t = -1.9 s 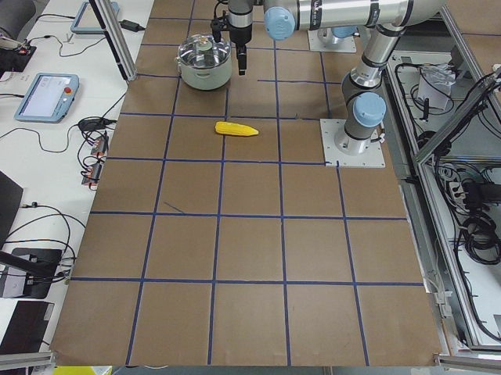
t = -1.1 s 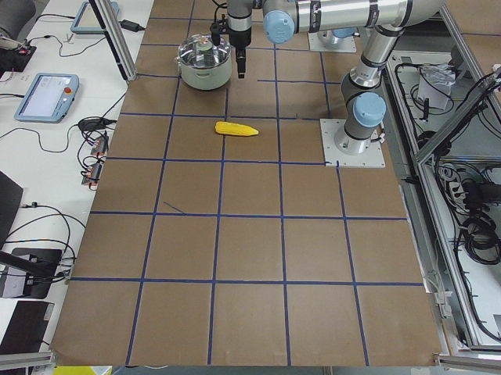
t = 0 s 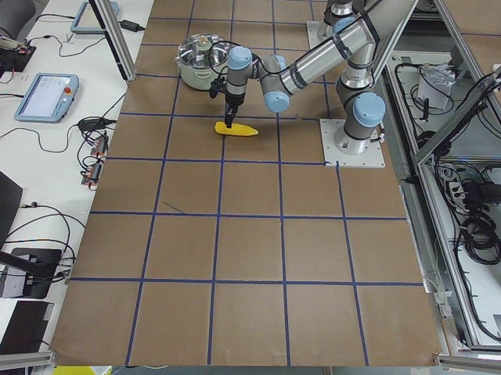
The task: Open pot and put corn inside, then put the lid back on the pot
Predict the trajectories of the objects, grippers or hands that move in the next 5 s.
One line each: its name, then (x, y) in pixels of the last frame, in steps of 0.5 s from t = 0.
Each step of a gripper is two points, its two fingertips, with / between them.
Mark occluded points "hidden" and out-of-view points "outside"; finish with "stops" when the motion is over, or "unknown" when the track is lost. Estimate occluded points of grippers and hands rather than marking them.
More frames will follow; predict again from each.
yellow corn cob: (236, 129) (236, 129) (235, 125) (235, 119) (234, 113) (235, 103) (236, 91) (236, 86) (229, 70) (219, 55) (208, 45)
glass pot lid: (204, 51) (204, 51) (204, 51) (204, 51) (204, 51) (204, 51) (204, 51) (198, 38) (194, 24) (192, 15) (193, 15)
robot's left gripper: (229, 127)/(234, 113) (230, 133)/(235, 120) (229, 135)/(234, 122) (228, 133)/(231, 124) (228, 121)/(229, 119) (229, 96)/(229, 94) (230, 88)/(230, 86) (229, 85)/(230, 84) (224, 67)/(224, 66) (215, 56)/(215, 54) (204, 45)/(204, 44)
robot's right gripper: (220, 1)/outside (206, 23)/(208, 12) (204, 42)/(207, 30) (204, 47)/(207, 35) (202, 50)/(205, 38) (202, 50)/(205, 40) (202, 48)/(203, 42) (197, 36)/(199, 29) (192, 19)/(193, 12) (191, 12)/(192, 6) (191, 12)/(192, 6)

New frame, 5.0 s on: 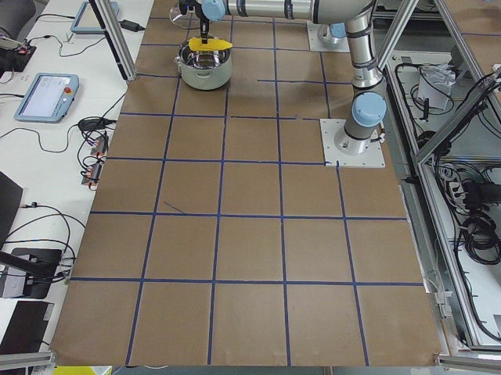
yellow corn cob: (209, 45) (202, 45) (203, 53) (205, 61) stops
glass pot lid: (193, 15) (193, 15) (193, 15) (193, 15) (195, 24) (198, 38) (200, 46) (202, 48) stops
robot's left gripper: (205, 45)/(205, 44) (196, 46)/(196, 45) (197, 50)/(197, 45) (196, 53)/(198, 40) (195, 62)/(200, 48) (215, 68)/(219, 53) (231, 71)/(234, 56) (233, 79)/(236, 64) (235, 75)/(237, 60) (237, 74)/(238, 60) (242, 74)/(241, 59)
robot's right gripper: (191, 12)/(192, 6) (191, 12)/(192, 5) (191, 12)/(192, 5) (190, 9)/(191, 2) (192, 20)/(193, 14) (197, 39)/(198, 32) (199, 46)/(201, 39) (201, 46)/(203, 40) stops

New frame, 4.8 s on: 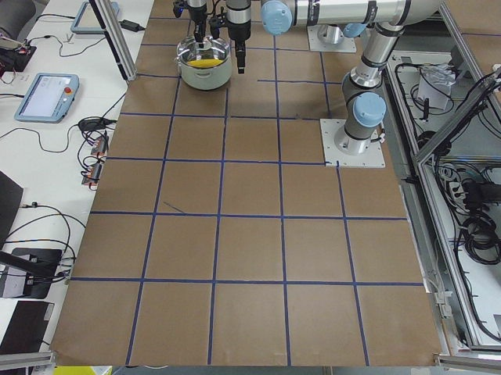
robot's right gripper: (202, 49)/(204, 42) (201, 50)/(203, 41) (196, 37)/(201, 25) (212, 4)/outside outside outside outside outside outside (236, 0)/outside (223, 7)/outside

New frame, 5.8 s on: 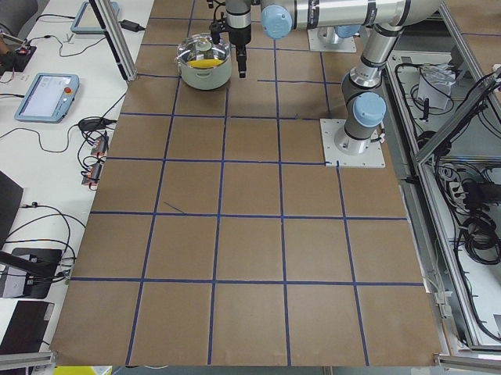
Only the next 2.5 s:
robot's right gripper: (211, 10)/outside (213, 6)/outside (220, 1)/outside outside outside outside

